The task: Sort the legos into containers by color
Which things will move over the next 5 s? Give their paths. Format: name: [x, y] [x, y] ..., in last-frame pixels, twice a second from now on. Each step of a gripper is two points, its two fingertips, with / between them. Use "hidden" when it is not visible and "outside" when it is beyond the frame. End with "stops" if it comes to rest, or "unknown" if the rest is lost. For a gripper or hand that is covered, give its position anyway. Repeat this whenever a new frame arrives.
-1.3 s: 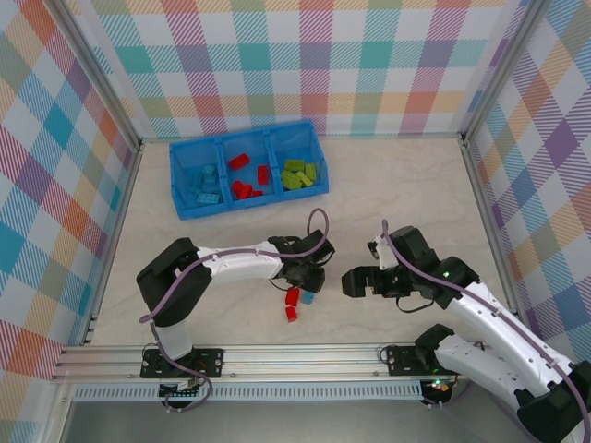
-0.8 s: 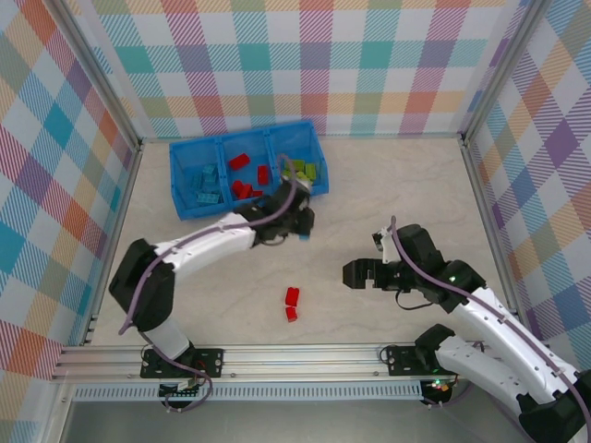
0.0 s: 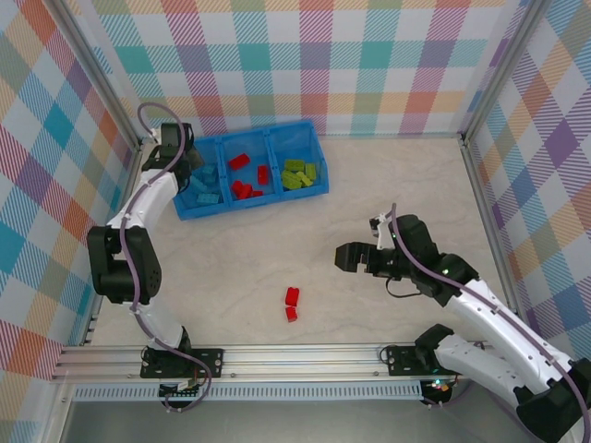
red lego brick: [292, 296] [292, 296] [292, 296] [292, 296] hidden hidden hidden [265, 188] [265, 188] hidden hidden
robot's left gripper: [177, 162]/[190, 155] [209, 151]/[230, 152] [233, 249]/[243, 288] [244, 281]/[240, 322] [252, 268]/[253, 307] [229, 232]/[253, 258] [216, 226]/[245, 248] [242, 251]/[253, 288] [250, 273]/[252, 312] [250, 275]/[250, 315] [230, 234]/[254, 263]
robot's right gripper: [335, 256]/[361, 260] [303, 278]/[332, 275] [282, 291]/[311, 290] [290, 292]/[299, 292] [286, 232]/[294, 232] [251, 180]/[259, 178] [246, 183]/[261, 178] [287, 232]/[304, 228] [278, 315]/[302, 309] [289, 304]/[295, 302] [265, 195]/[271, 194]

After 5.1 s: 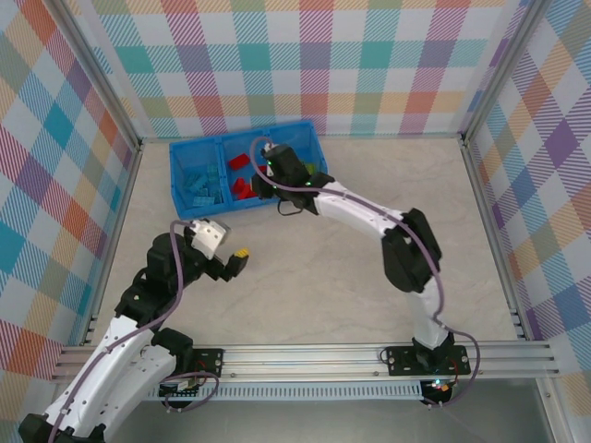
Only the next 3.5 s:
robot's left gripper: [215, 226]/[245, 248] [191, 219]/[227, 229] [177, 229]/[212, 224] [173, 231]/[207, 227] [184, 224]/[216, 220] stops
robot's right gripper: [256, 183]/[261, 183] [238, 172]/[250, 169] [288, 189]/[317, 176] [394, 219]/[429, 219] [398, 209]/[430, 209] [394, 216]/[425, 217] [391, 213]/[422, 213] [389, 211]/[420, 211]

